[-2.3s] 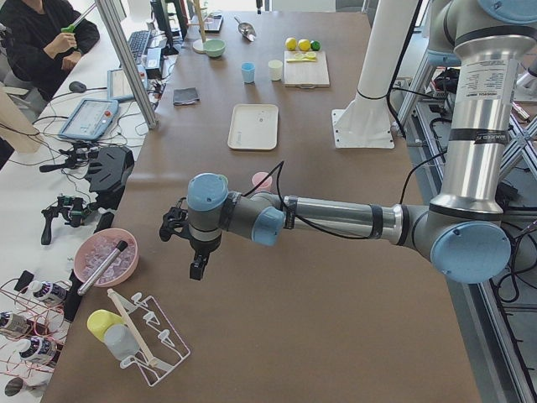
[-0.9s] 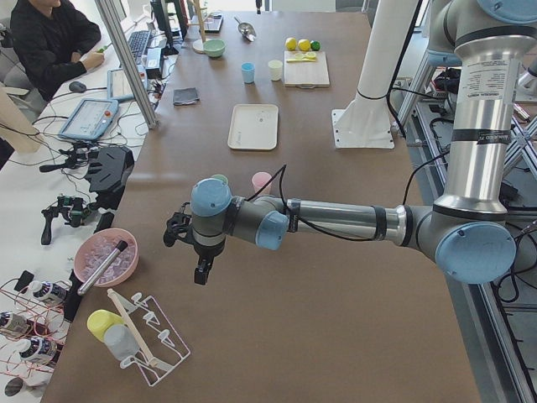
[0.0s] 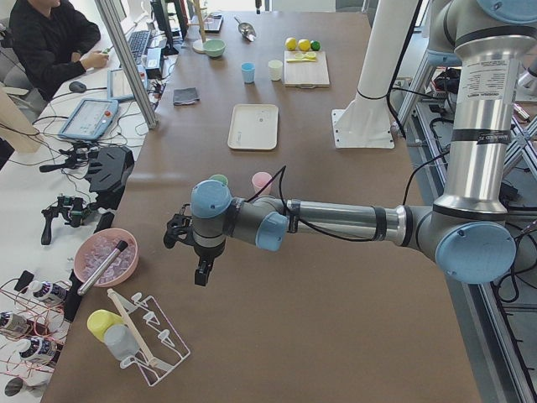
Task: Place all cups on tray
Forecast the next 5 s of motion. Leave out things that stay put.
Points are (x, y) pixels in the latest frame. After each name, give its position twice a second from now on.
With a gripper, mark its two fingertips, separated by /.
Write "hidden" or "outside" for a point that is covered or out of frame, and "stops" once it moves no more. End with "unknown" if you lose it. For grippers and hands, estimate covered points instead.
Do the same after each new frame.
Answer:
robot's left gripper: (204, 281)/(214, 253) (204, 280)/(213, 253) (199, 262)/(211, 236) (195, 242)/(208, 219) (198, 226)/(207, 202) (202, 223)/(210, 199) (202, 224)/(209, 200) (202, 225)/(210, 201) (211, 220)/(218, 197) (226, 211)/(233, 189) (241, 200)/(246, 180)
robot's right gripper: (259, 15)/(261, 7) (258, 14)/(260, 7) (256, 12)/(257, 6) (252, 13)/(253, 7) (253, 25)/(253, 19) (259, 36)/(259, 31) (270, 51)/(270, 45) (275, 62)/(275, 55) (274, 67)/(274, 60) (274, 68)/(274, 65) (273, 67)/(273, 67)

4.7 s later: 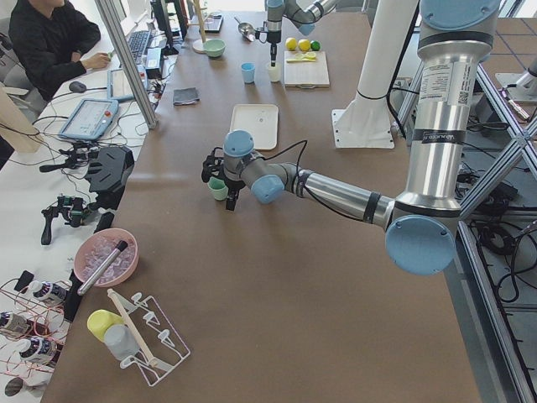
pink cup: hidden (262, 185) (261, 181) (259, 170) (256, 158) (258, 146) (264, 134) (270, 121) (268, 124) (265, 128) (262, 130)
pale yellow cup: (274, 71) (271, 68) (268, 65) (267, 70) (266, 76) (265, 84) (263, 95) (260, 106) hidden hidden hidden
robot's left gripper: (231, 208)/(237, 186) (247, 196)/(251, 176) (257, 194)/(260, 176) (263, 192)/(263, 188) (259, 176)/(259, 176) (253, 144)/(253, 143) (259, 131)/(259, 130) (270, 127)/(270, 127) (273, 131)/(273, 130) (265, 136)/(265, 135) (259, 138)/(258, 134)
robot's right gripper: (273, 68)/(273, 66) (273, 66)/(273, 66) (267, 57)/(267, 57) (262, 54)/(262, 54) (264, 65)/(264, 65) (268, 84)/(268, 84) (261, 100)/(261, 100) (255, 99)/(256, 97) (239, 75)/(244, 68) (234, 54)/(237, 48) (235, 51)/(237, 44)

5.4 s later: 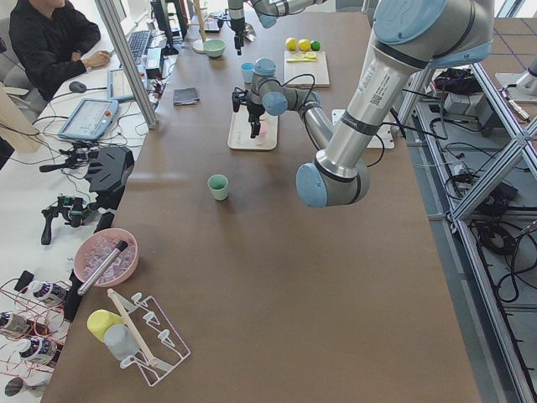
green cup: (218, 187) (218, 187) (218, 187) (218, 187) (218, 187) (218, 187) (218, 187) (217, 184) (209, 166) (207, 154) (207, 144)
blue cup: (248, 72) hidden hidden hidden (240, 59) (241, 64) (241, 69) (239, 75) (235, 86) (239, 96) (246, 106)
robot's left gripper: (252, 138)/(250, 125) (243, 135)/(242, 119) (235, 134)/(235, 118) (219, 137)/(221, 120) (208, 164)/(214, 147) (204, 195)/(210, 177) (211, 201)/(216, 183) (216, 195)/(218, 188) (208, 174)/(208, 173) (204, 159)/(204, 158) (206, 151)/(206, 151)
robot's right gripper: (240, 56)/(242, 48) (246, 66)/(248, 58) (248, 73)/(248, 68) (245, 65)/(245, 65) (242, 57)/(242, 57) (243, 62)/(243, 62) (244, 66)/(244, 66) (241, 71)/(241, 71) (235, 81)/(235, 81) (245, 97)/(245, 97) (247, 103)/(247, 103)

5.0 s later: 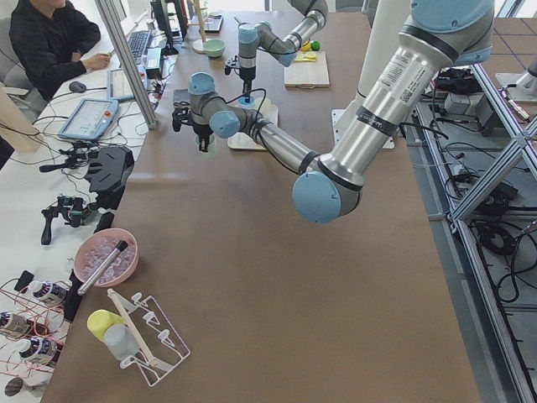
green cup: (206, 144) (217, 137) (228, 129) (232, 130) (235, 131) (238, 132) hidden hidden hidden hidden (238, 132)
robot's left gripper: (206, 152)/(206, 151) (214, 144)/(214, 144) (229, 135)/(229, 135) (245, 129)/(244, 128) (238, 132)/(238, 132) (237, 135)/(237, 132) (217, 135)/(219, 118) (197, 159)/(202, 141) (194, 199)/(198, 178) (202, 246)/(208, 222) (215, 268)/(221, 241)
robot's right gripper: (247, 103)/(247, 103) (243, 102)/(243, 102) (238, 99)/(239, 96) (227, 84)/(232, 77) (224, 73)/(229, 66) (227, 64)/(231, 58) (225, 45)/(228, 39) (229, 31)/(233, 25) (238, 24)/(240, 17) (252, 19)/(253, 12) (259, 13)/(260, 7)

